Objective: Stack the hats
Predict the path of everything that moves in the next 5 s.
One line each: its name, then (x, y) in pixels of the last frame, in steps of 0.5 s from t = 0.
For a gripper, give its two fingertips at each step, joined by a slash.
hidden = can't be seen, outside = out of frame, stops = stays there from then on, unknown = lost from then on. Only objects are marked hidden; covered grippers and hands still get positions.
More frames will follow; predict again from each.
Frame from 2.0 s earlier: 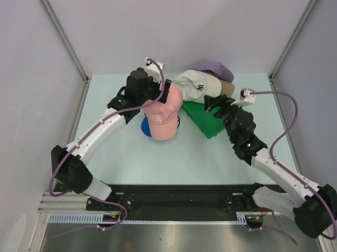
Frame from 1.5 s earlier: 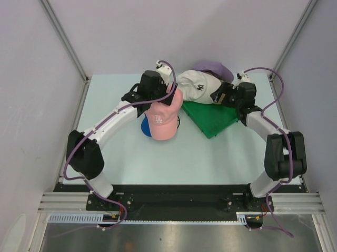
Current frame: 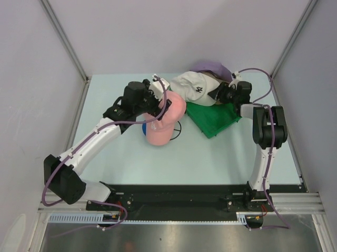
white NY cap: (195, 88) (191, 81) (188, 73) (184, 66) (162, 70) (158, 89) (164, 101) (168, 107) (170, 111) (170, 112) (167, 110)
pink LA cap: (164, 117) (164, 117) (164, 117) (164, 117) (164, 117) (164, 117) (164, 117) (164, 117) (163, 116) (161, 114) (159, 110)
blue cap: (160, 121) (160, 121) (160, 121) (160, 121) (160, 121) (160, 121) (160, 121) (160, 121) (160, 121) (158, 119) (156, 115)
robot's left gripper: (154, 95)/(168, 109) (132, 88)/(152, 96) (102, 100)/(124, 99) (97, 100)/(119, 98) (94, 101)/(116, 98) (92, 101)/(114, 98) (92, 101)/(114, 98) (97, 100)/(119, 98) (118, 93)/(138, 94) (143, 83)/(162, 87) (145, 85)/(164, 90)
robot's right gripper: (208, 94)/(214, 95) (211, 91)/(211, 91) (225, 73)/(225, 73) (197, 77)/(197, 77) (174, 74)/(174, 74) (167, 102)/(167, 102) (182, 109)/(182, 109) (188, 113)/(188, 113) (190, 123)/(190, 123) (189, 126)/(189, 126) (184, 124)/(184, 124)

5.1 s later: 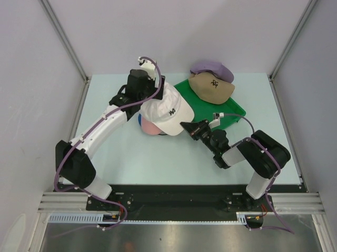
white NY cap: (166, 109) (165, 109) (163, 109) (159, 107) (153, 107) (149, 108) (149, 108) (145, 111) (140, 115) stops
pink LA cap: (158, 109) (157, 109) (157, 109) (154, 108) (149, 108) (147, 108) (147, 108) (144, 109) (141, 110) stops
blue cap: (155, 114) (155, 113) (155, 113) hidden hidden hidden hidden hidden (145, 109) stops
black wire hat stand: (163, 123) (162, 123) (162, 123) (159, 122) hidden hidden hidden hidden (147, 125) stops
robot's left gripper: (143, 85)/(162, 89) (143, 84)/(161, 89) (138, 84)/(157, 89) (127, 86)/(146, 89) (120, 84)/(139, 85) (111, 84)/(131, 84) (104, 92)/(123, 91) (111, 90)/(129, 91) (104, 89)/(122, 89) (108, 86)/(130, 88) (118, 90)/(139, 94)
robot's right gripper: (181, 124)/(181, 124) (173, 135)/(181, 139) (178, 118)/(193, 119) (176, 103)/(192, 103) (161, 123)/(176, 119) (178, 108)/(194, 106) (175, 97)/(190, 96) (158, 116)/(173, 111) (169, 122)/(184, 117) (211, 97)/(227, 100) (222, 96)/(235, 103)

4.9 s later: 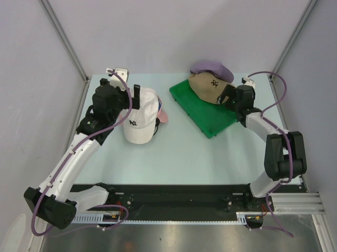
purple LA cap: (212, 74) (212, 74) (211, 73) (211, 73) (211, 73) (211, 73) (210, 72) (199, 66) (190, 66) (185, 84) (176, 92)
robot's left gripper: (118, 90)/(139, 93) (119, 89)/(139, 93) (119, 90)/(140, 94) (120, 90)/(140, 95) (121, 91)/(141, 95) (121, 91)/(141, 96) (121, 91)/(141, 96) (120, 90)/(141, 95) (115, 88)/(137, 93) (127, 82)/(144, 93) (146, 87)/(159, 100)
robot's right gripper: (219, 98)/(233, 105) (224, 87)/(236, 93) (227, 67)/(239, 70) (222, 73)/(233, 73) (224, 69)/(235, 69) (220, 74)/(229, 73) (220, 76)/(221, 76) (212, 69)/(212, 69) (206, 72)/(206, 72) (202, 93)/(202, 93) (189, 104)/(189, 104)

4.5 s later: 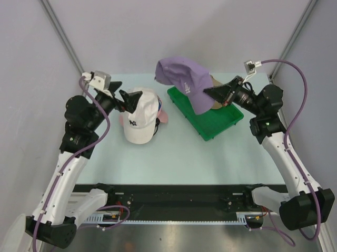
purple LA cap: (185, 83) (177, 91) (169, 99) (163, 100) (159, 99) (157, 98) (165, 86) (151, 81) (137, 88) (142, 96) (147, 101)
robot's left gripper: (122, 82)/(141, 91) (145, 86)/(158, 101) (152, 93)/(152, 93) (148, 88)/(148, 88) (142, 88)/(142, 88) (140, 90)/(140, 90) (120, 90)/(137, 90) (77, 106)/(99, 100) (68, 108)/(91, 100) (69, 108)/(91, 100) (76, 105)/(99, 99)
robot's right gripper: (204, 90)/(204, 90) (191, 103)/(191, 103) (184, 106)/(184, 106) (173, 128)/(175, 118) (160, 131)/(168, 118) (165, 124)/(169, 117) (173, 111)/(173, 111) (158, 94)/(158, 94) (139, 95)/(139, 95) (152, 110)/(152, 110) (160, 110)/(160, 110)

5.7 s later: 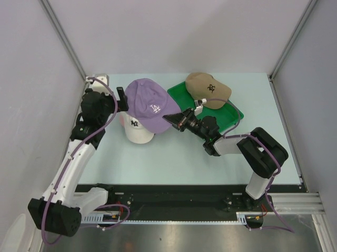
purple LA cap: (152, 106) (151, 106) (151, 106) (150, 109) (148, 110) (145, 111) (145, 112) (144, 113) (145, 113) stops
pink LA cap: (143, 112) (143, 112) (143, 112) (144, 112) (144, 112) hidden hidden hidden (150, 112) stops
robot's left gripper: (106, 97)/(126, 96) (116, 100)/(129, 99) (127, 101)/(128, 101) (122, 107)/(122, 107) (122, 108)/(122, 108) (120, 109)/(120, 109) (119, 110)/(119, 110) (105, 109)/(122, 107) (124, 100)/(141, 99) (127, 97)/(144, 100) (128, 98)/(145, 104)
robot's right gripper: (164, 117)/(164, 117) (164, 117)/(164, 117) (163, 118)/(163, 118) (163, 119)/(163, 119) (164, 124)/(165, 125) (162, 127)/(163, 128) (163, 127)/(163, 127) (162, 128)/(162, 128) (156, 138)/(158, 140) (168, 135)/(179, 136) (210, 100)/(224, 104)

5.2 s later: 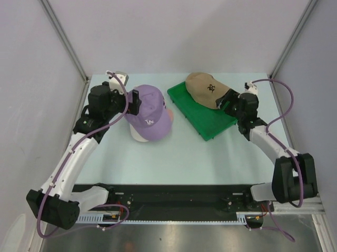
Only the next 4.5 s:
white NY cap: (145, 114) (145, 114) (145, 114) (145, 114) (139, 115) (137, 115) stops
purple LA cap: (148, 112) (148, 112) (148, 112) (148, 112) (140, 114) (137, 114) stops
tan cap: (208, 90) (208, 90) (208, 90) (209, 88) (211, 87) (211, 88) (209, 90) (207, 91) (195, 77) (157, 80)
robot's left gripper: (122, 95)/(141, 101) (118, 100)/(137, 105) (117, 100)/(136, 104) (117, 102)/(136, 105) (111, 103)/(130, 104) (106, 101)/(125, 102) (107, 98)/(126, 100) (106, 98)/(126, 100) (84, 100)/(106, 97) (77, 101)/(99, 96)
robot's right gripper: (217, 101)/(229, 106) (217, 106)/(226, 112) (217, 102)/(226, 107) (225, 97)/(226, 98) (226, 90)/(226, 90) (218, 104)/(218, 104) (215, 104)/(222, 109) (217, 102)/(217, 102) (217, 86)/(217, 86) (173, 86)/(173, 86)

